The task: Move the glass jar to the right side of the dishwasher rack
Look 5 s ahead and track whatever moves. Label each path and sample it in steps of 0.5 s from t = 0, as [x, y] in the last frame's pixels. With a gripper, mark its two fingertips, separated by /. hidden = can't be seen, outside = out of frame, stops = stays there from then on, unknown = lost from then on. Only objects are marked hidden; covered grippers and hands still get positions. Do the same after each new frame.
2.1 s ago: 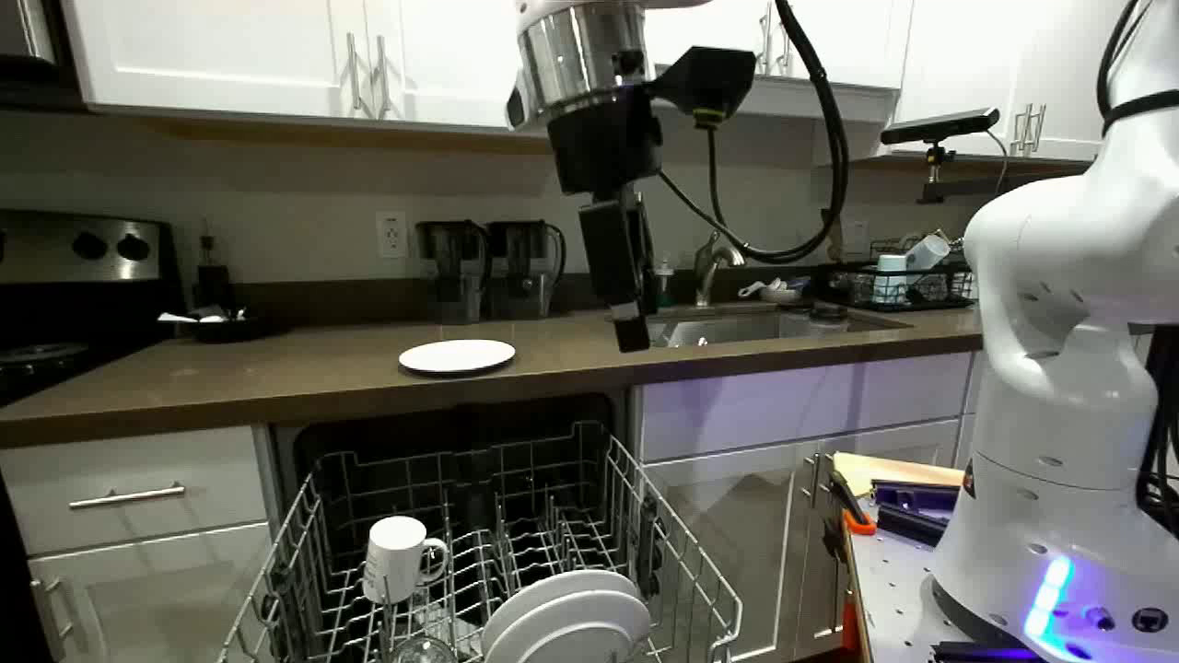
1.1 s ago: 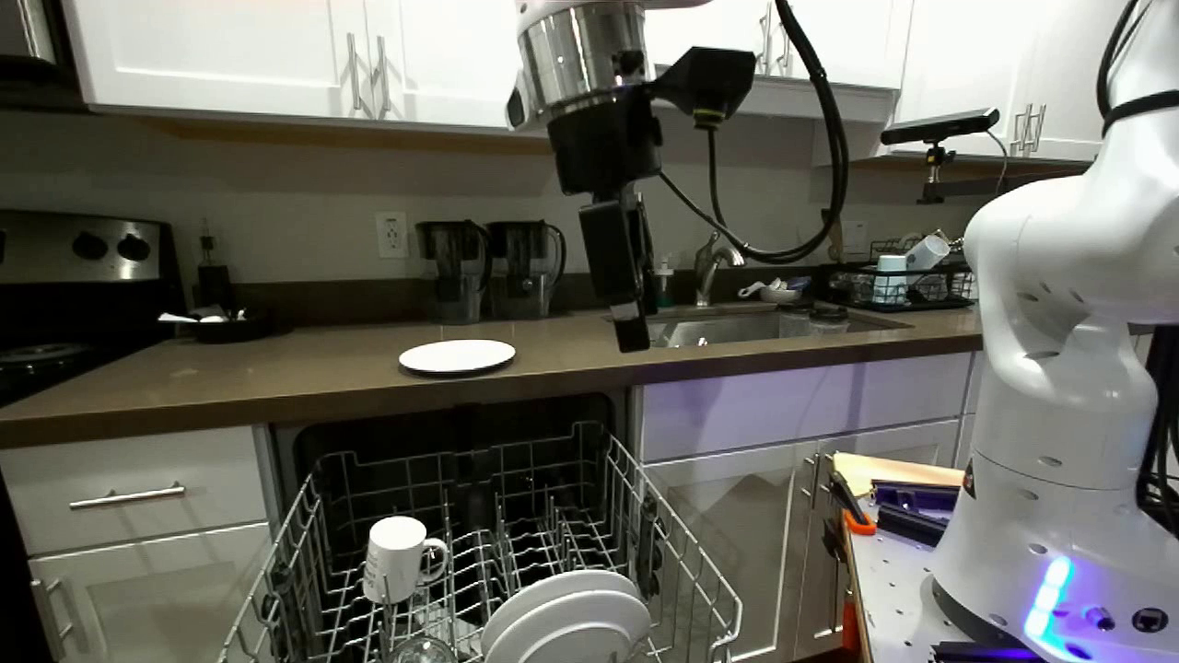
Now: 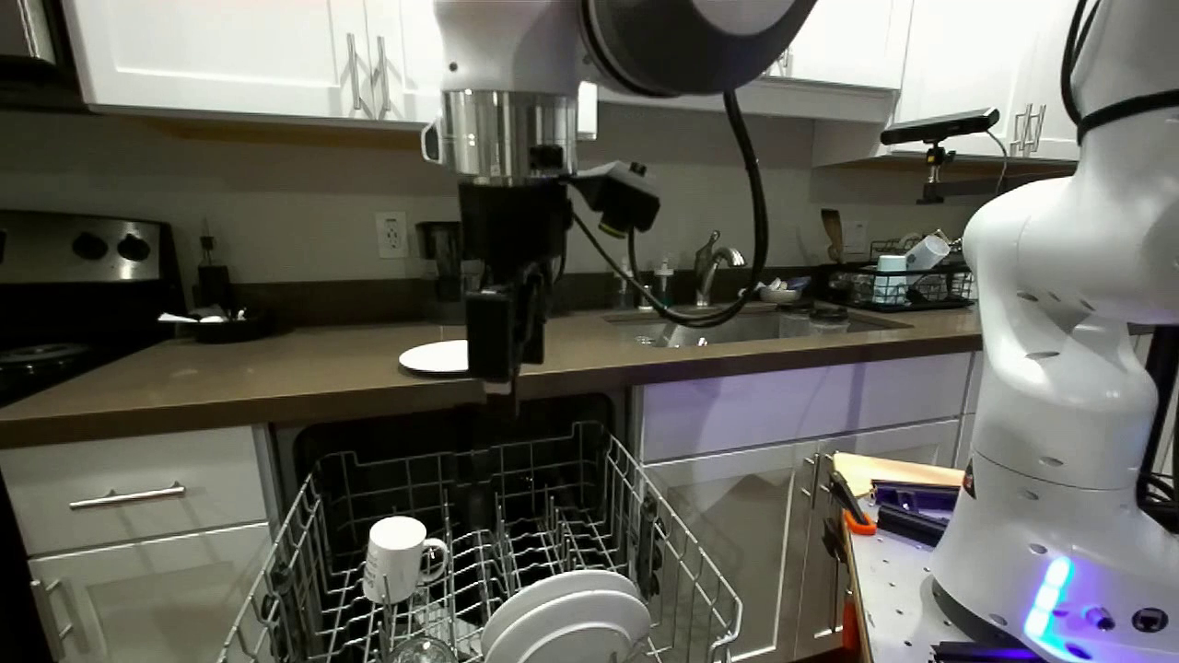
gripper: [530, 363]/[503, 414] [442, 440]/[398, 497] [453, 478]/[417, 546] [453, 483]/[416, 552] [429, 494]/[388, 568] [439, 573]/[403, 658] [429, 624]/outside [413, 634]/outside [420, 621]/outside [432, 628]/outside [440, 659]/outside

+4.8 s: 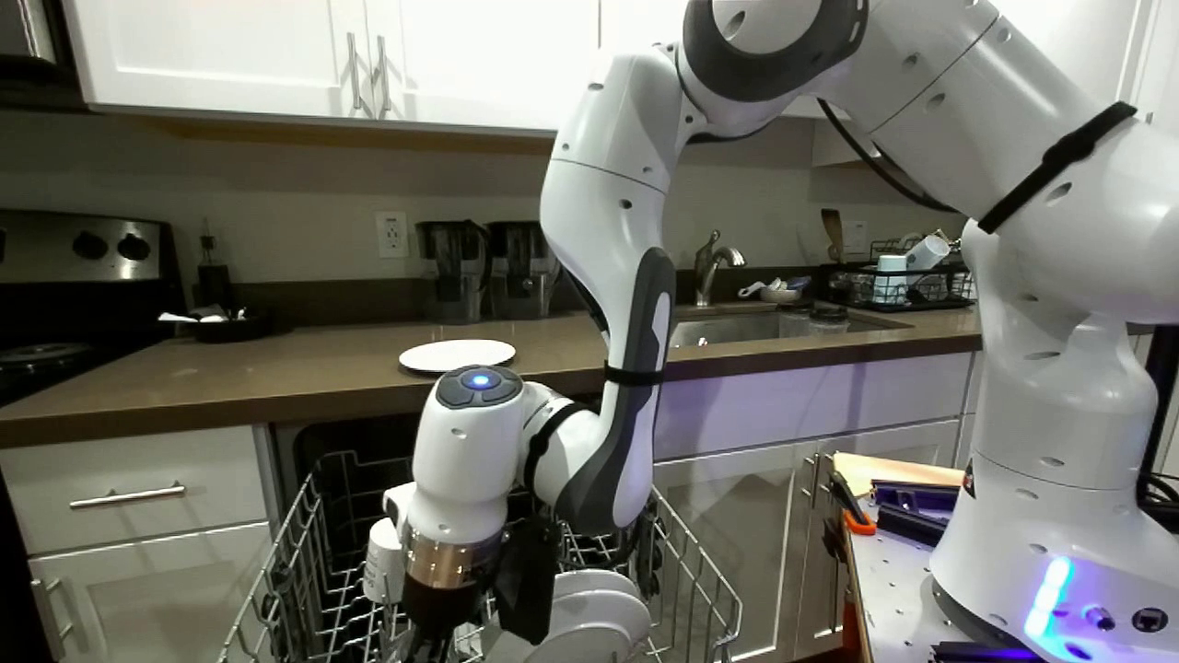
clear glass jar: [424, 657] [424, 657] [424, 657] [424, 657] [425, 657] [430, 637] [442, 584] [455, 525] [471, 473] [510, 468] [505, 486]
gripper: [440, 648]/outside [435, 653]/outside [418, 649]/outside outside [426, 661]/outside [429, 614]/outside [436, 558]/[411, 619] [437, 469]/[413, 521] [485, 435]/[466, 480] [523, 432]/[504, 472] [520, 454]/[494, 491]

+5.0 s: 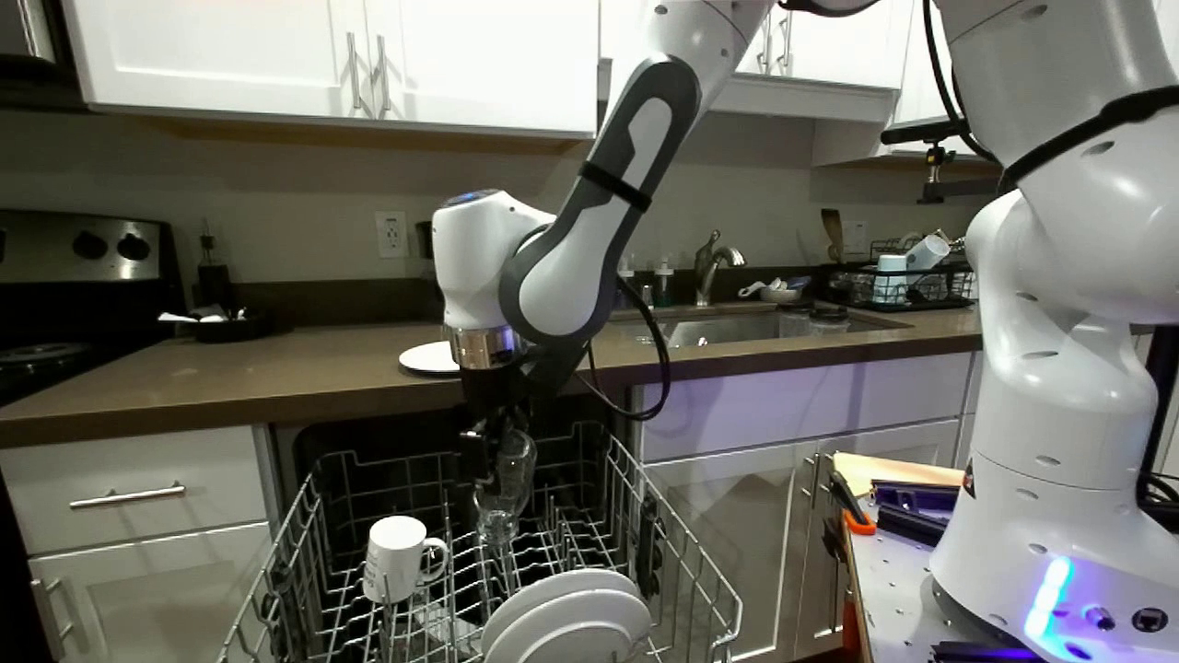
clear glass jar: [505, 486] [505, 489] [514, 496] [516, 524] [513, 533] [509, 537] [507, 540] [509, 540] [522, 546] [536, 554] [536, 554]
gripper: [520, 454]/[494, 491] [517, 461]/[489, 497] [531, 468]/[500, 499] [533, 496]/[497, 526] [529, 509]/[493, 540] [525, 515]/[490, 547] [525, 514]/[490, 546] [529, 508]/[490, 543] [511, 487]/[474, 524] [519, 426]/[494, 469] [493, 376]/[466, 419]

